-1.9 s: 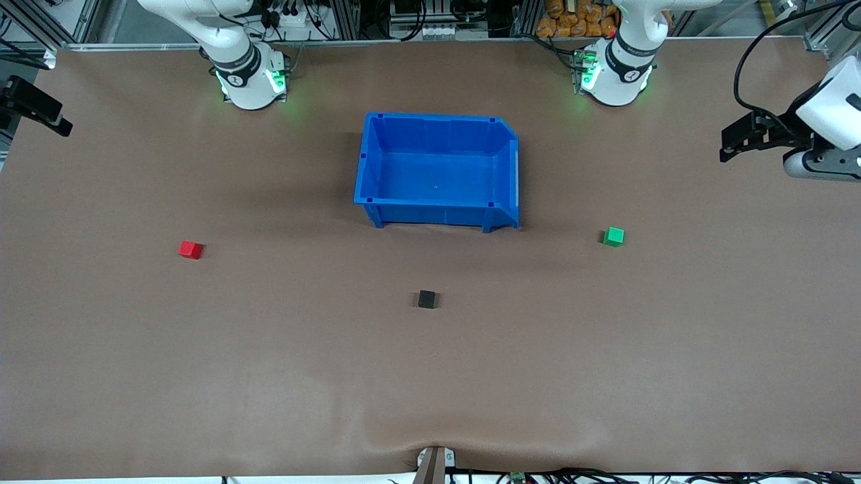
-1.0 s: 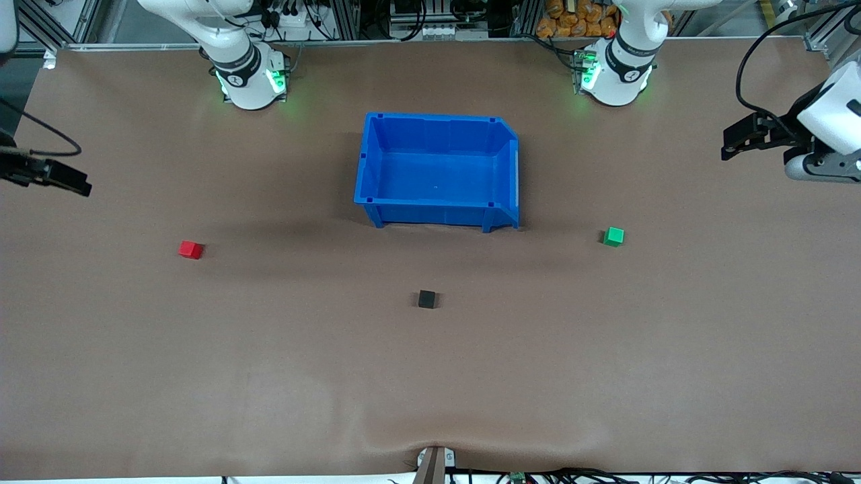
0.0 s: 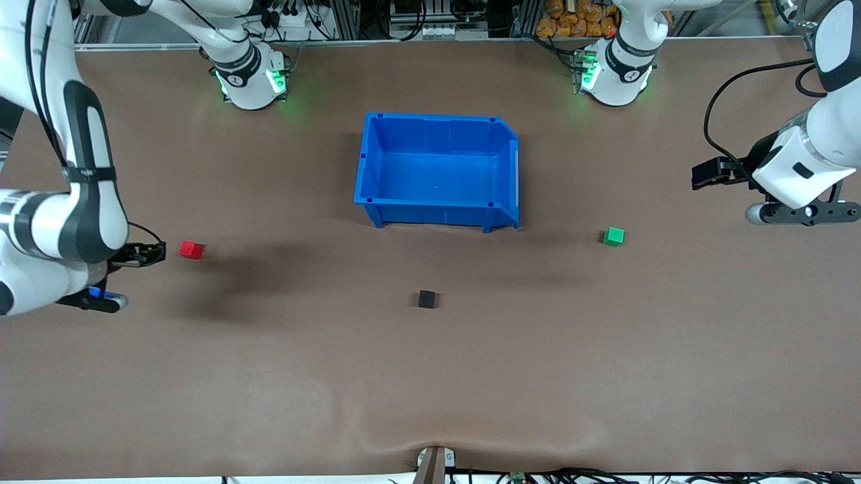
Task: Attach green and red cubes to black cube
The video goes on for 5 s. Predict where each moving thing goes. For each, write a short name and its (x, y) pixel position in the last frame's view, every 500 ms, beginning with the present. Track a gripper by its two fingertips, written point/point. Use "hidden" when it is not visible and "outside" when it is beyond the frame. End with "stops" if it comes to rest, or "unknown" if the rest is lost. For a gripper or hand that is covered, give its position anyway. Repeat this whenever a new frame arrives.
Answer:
red cube: (191, 250) (191, 250) (191, 250) (199, 258) (253, 278) (329, 305) (382, 308) (398, 303) (407, 296) stops
green cube: (613, 237) (613, 237) (613, 237) (613, 237) (613, 237) (613, 237) (609, 246) (569, 266) (520, 288) (481, 302) (464, 300)
robot's left gripper: (698, 188)/(751, 187) (669, 207)/(715, 206) (637, 233)/(677, 233) (609, 247)/(645, 248) (599, 244)/(634, 248) (606, 245)/(623, 247) (606, 255)/(621, 253) (582, 282)/(593, 272) (521, 304)/(526, 290) (498, 314)/(498, 298) (479, 310)/(477, 294)
robot's right gripper: (119, 236)/(160, 244) (153, 258)/(186, 268) (170, 249)/(196, 256) (179, 252)/(192, 257) (248, 271)/(255, 284) (331, 301)/(330, 317) (387, 303)/(384, 318) (404, 294)/(402, 309) (412, 287)/(410, 301) (411, 282)/(408, 313) (343, 272)/(349, 313)

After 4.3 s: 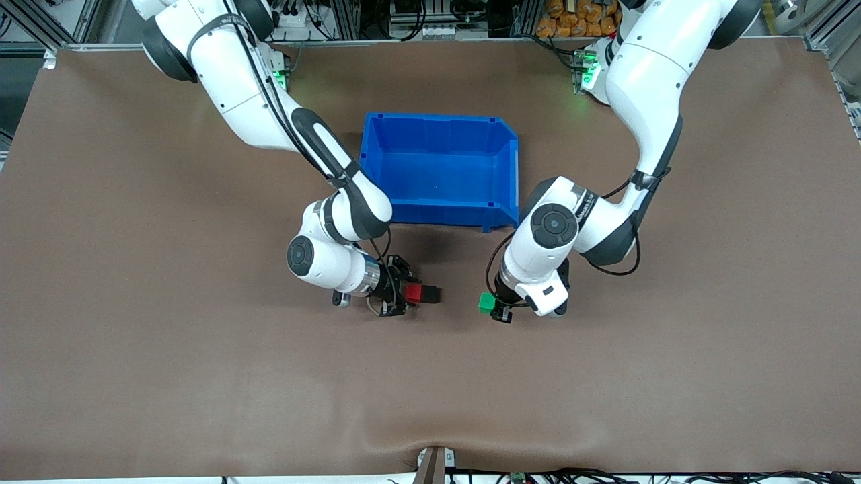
green cube: (487, 302) (470, 301) (452, 299) (449, 296) stops
robot's left gripper: (498, 312)/(500, 296) (488, 313)/(486, 297) (462, 304)/(461, 289) (456, 300)/(455, 285) (454, 298)/(454, 284) (454, 309)/(456, 276) (519, 343)/(519, 302) (610, 342)/(617, 299) (685, 289)/(706, 247) (719, 214)/(761, 189) (742, 173)/(797, 168)
robot's right gripper: (413, 282)/(411, 304) (373, 272)/(375, 310) (283, 292)/(296, 332) (154, 277)/(178, 309) (68, 206)/(113, 220) (54, 158)/(106, 162) (34, 138)/(89, 142) (9, 133)/(65, 139) (12, 124)/(69, 129) stops

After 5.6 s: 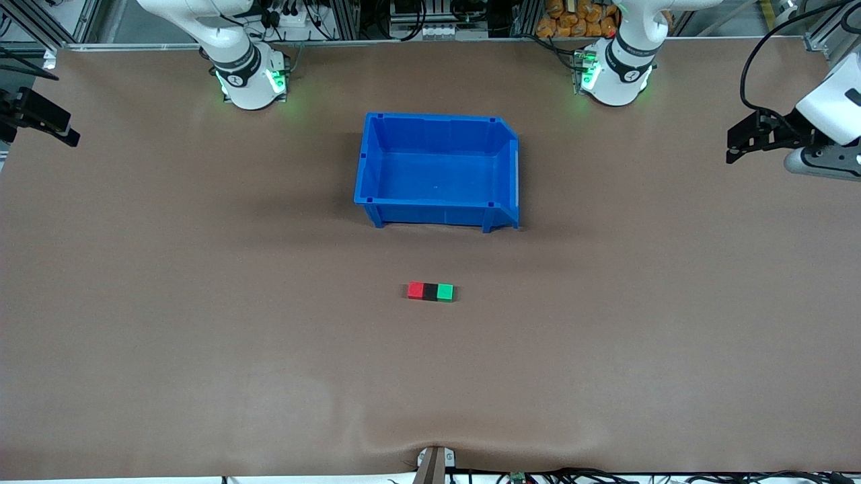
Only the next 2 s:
robot's left gripper: (732, 164)/(793, 171) (712, 160)/(771, 165) stops

